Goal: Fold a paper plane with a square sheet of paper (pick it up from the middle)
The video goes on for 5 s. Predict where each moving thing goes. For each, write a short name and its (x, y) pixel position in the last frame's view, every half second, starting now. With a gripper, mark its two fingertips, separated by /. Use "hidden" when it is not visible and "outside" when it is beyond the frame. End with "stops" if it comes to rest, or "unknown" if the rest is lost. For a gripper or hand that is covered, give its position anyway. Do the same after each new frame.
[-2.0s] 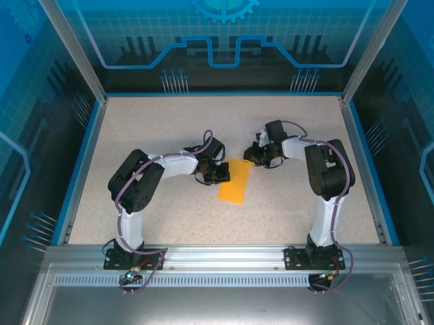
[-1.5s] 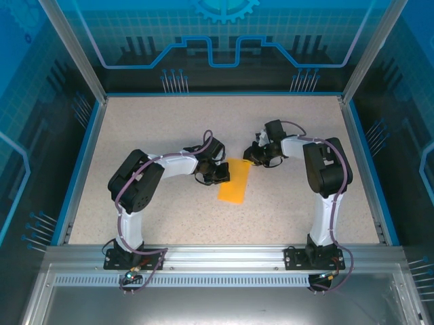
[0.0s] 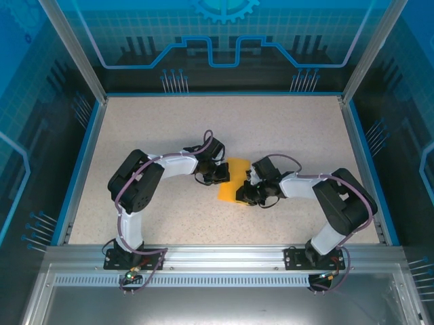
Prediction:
robot's left gripper: (227, 182)/(227, 182) (227, 182)/(227, 182) (226, 182)/(227, 182) (223, 179)/(230, 178) (211, 173)/(220, 168) (215, 177)/(224, 172) (217, 180)/(226, 175) (219, 182)/(228, 177) (218, 183)/(228, 178) (218, 183)/(228, 179) (219, 187)/(229, 182)
robot's right gripper: (236, 200)/(238, 201) (243, 163)/(245, 164) (243, 162)/(245, 163) (246, 154)/(249, 156) (242, 185)/(247, 187) (238, 186)/(245, 189) (238, 188)/(244, 191) (239, 189)/(244, 191) (239, 187)/(244, 188) (239, 189)/(244, 191) (241, 190)/(246, 192)

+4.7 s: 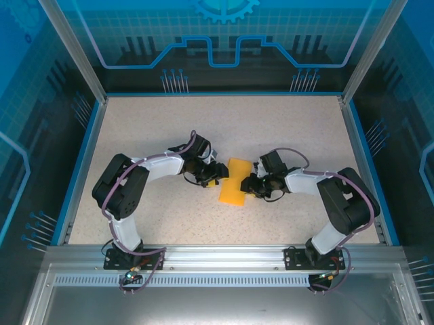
robot's left gripper: (218, 184)/(228, 179) (219, 188)/(229, 184) (221, 192)/(230, 188) (220, 193)/(230, 189) (220, 195)/(230, 192) (220, 196)/(230, 192) (218, 194)/(229, 190) (218, 195)/(229, 191) (220, 196)/(230, 193) (223, 195)/(233, 192) (226, 187)/(236, 184)

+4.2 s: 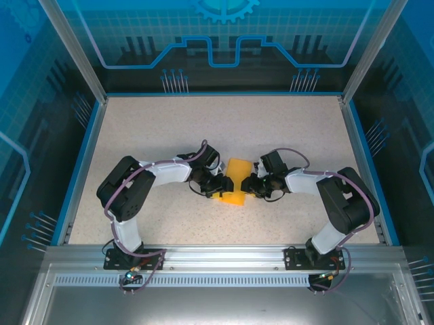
robot's left gripper: (222, 196)/(232, 193) (225, 192)/(235, 189) (226, 186)/(235, 182) (230, 185)/(234, 183) (231, 185)/(233, 184) (230, 186)/(232, 185) (230, 186)/(232, 185) (229, 186)/(233, 184) (231, 184)/(232, 183) stops
robot's right gripper: (241, 190)/(246, 192) (241, 190)/(246, 192) (241, 190)/(246, 192) (243, 180)/(250, 182) (232, 197)/(244, 193) (220, 200)/(232, 193) (227, 197)/(231, 194) (229, 193)/(229, 193) (230, 193)/(230, 193) (224, 197)/(233, 191) (228, 194)/(231, 193)

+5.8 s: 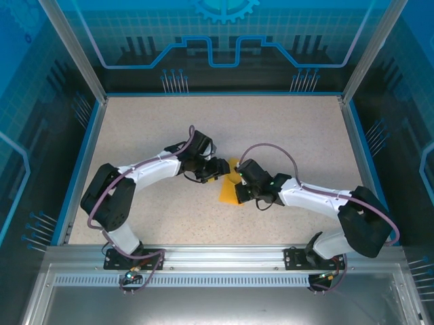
robot's left gripper: (217, 178)/(228, 174) (216, 183)/(224, 180) (218, 183)/(226, 180) (221, 186)/(228, 183) (223, 186)/(229, 183) (226, 186)/(229, 185) (230, 184)/(231, 183) (231, 183)/(232, 183) stops

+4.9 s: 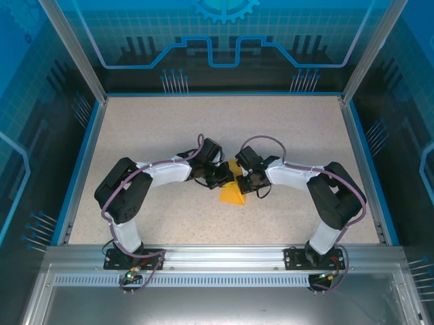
robot's right gripper: (245, 187)/(246, 187) (245, 187)/(245, 187) (245, 187)/(246, 187) (245, 187)/(245, 187) (243, 182)/(249, 181) (237, 194)/(238, 194) (236, 196)/(237, 196) (237, 197)/(239, 197) (237, 196)/(239, 196) (238, 200)/(240, 200) (237, 202)/(240, 202)

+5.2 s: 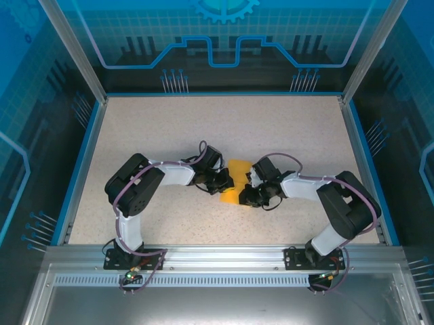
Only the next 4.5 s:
robot's left gripper: (233, 188)/(233, 188) (233, 189)/(233, 188) (233, 189)/(233, 188) (232, 186)/(237, 184) (237, 182)/(239, 182) (233, 180)/(233, 180) (230, 179)/(231, 179) (225, 175)/(227, 174) (239, 181)/(241, 181) (236, 191)/(237, 191)

